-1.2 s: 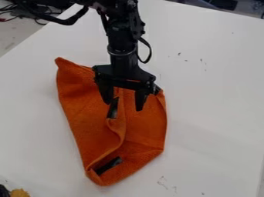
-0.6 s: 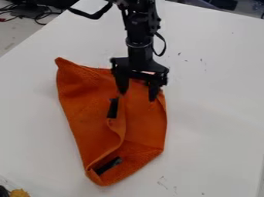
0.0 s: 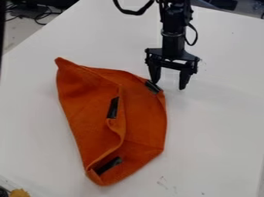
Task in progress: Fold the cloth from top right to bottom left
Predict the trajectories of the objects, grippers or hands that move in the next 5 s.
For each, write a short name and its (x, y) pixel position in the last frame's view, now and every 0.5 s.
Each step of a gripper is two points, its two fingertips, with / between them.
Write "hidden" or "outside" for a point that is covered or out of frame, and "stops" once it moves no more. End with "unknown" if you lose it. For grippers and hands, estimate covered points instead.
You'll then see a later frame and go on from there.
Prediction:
orange cloth: (112, 118) (113, 117) (113, 117) (113, 117) (113, 117) (112, 118) (107, 123) (102, 128) (97, 133) (98, 133) (99, 132)
black robot gripper: (155, 83)/(182, 89) (156, 87)/(182, 90) (152, 80)/(179, 86) (140, 86)/(166, 91) (138, 89)/(157, 93) (134, 92)/(146, 94) (109, 104)/(120, 105) (85, 116)/(95, 116) (60, 128)/(70, 127) (59, 120)/(80, 120) (69, 97)/(100, 101)

